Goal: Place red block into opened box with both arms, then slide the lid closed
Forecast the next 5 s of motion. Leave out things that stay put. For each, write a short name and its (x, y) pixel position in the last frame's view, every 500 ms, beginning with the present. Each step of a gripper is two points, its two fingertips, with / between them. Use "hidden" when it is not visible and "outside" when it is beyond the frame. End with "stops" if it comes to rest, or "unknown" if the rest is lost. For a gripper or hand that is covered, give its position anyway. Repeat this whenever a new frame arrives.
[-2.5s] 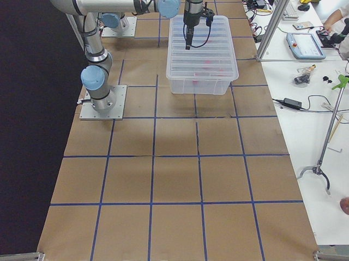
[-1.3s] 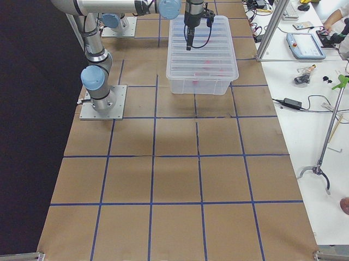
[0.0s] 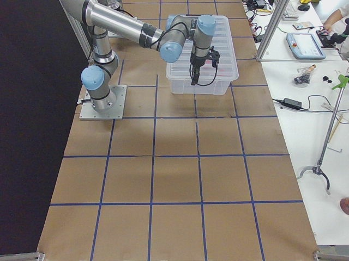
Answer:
clear plastic box lid: (202, 47) (202, 47) (202, 48) (203, 52) (203, 57) (203, 62) (202, 66) (202, 68) (202, 70) stops
right gripper: (195, 77)/(198, 77) (193, 79)/(196, 79) (193, 82)/(196, 82) (194, 88)/(197, 88) (195, 95)/(198, 95) (194, 100)/(198, 100) (194, 105)/(197, 105) (194, 102)/(197, 102) (194, 99)/(197, 99) (194, 91)/(198, 91) (196, 63)/(199, 63)
left gripper: outside outside outside outside (188, 8)/(200, 8) (188, 14)/(199, 14) (187, 20)/(198, 20) (188, 15)/(197, 15) (189, 9)/(196, 9) (189, 7)/(196, 7) (190, 20)/(197, 20)

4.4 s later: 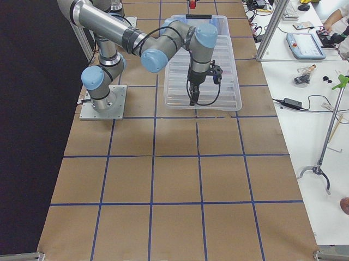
right gripper: (194, 97)/(197, 97) (195, 70)/(198, 70) (196, 49)/(198, 49) (193, 43)/(196, 43) (193, 42)/(195, 42) (193, 43)/(196, 43) (194, 49)/(196, 49) (195, 65)/(198, 65) (196, 94)/(199, 94) (195, 119)/(199, 119) (194, 124)/(197, 124)
left gripper: (189, 4)/(196, 4) (190, 17)/(196, 17) (190, 28)/(198, 28) (189, 36)/(201, 36) (189, 36)/(201, 36) (189, 36)/(201, 36) outside outside outside outside outside

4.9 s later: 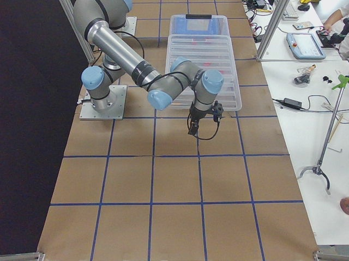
clear plastic box lid: (202, 72) (202, 71) (202, 68) (201, 62) (202, 58) (201, 54) (201, 50) stops
right gripper: (194, 125)/(197, 125) (193, 119)/(196, 119) (192, 112)/(195, 112) (193, 103)/(196, 103) (194, 98)/(197, 98) (195, 93)/(198, 93) (195, 88)/(198, 88) (194, 81)/(198, 81) (194, 66)/(197, 66) (193, 52)/(196, 52) (193, 41)/(195, 41)

